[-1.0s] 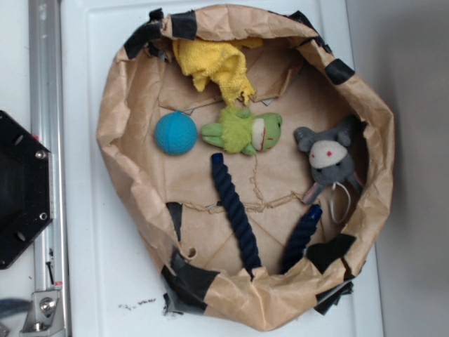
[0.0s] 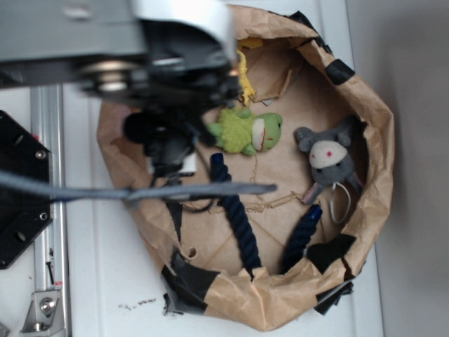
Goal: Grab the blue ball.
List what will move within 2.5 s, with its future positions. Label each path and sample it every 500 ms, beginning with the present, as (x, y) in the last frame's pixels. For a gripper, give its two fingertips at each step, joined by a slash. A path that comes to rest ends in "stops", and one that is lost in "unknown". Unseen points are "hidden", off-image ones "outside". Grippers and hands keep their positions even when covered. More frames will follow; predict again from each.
robot's right gripper: (173, 56)/(180, 146) (189, 105)/(185, 168) (181, 106)/(176, 159) (176, 109)/(173, 147) (168, 106)/(166, 142) (202, 100)/(211, 150)

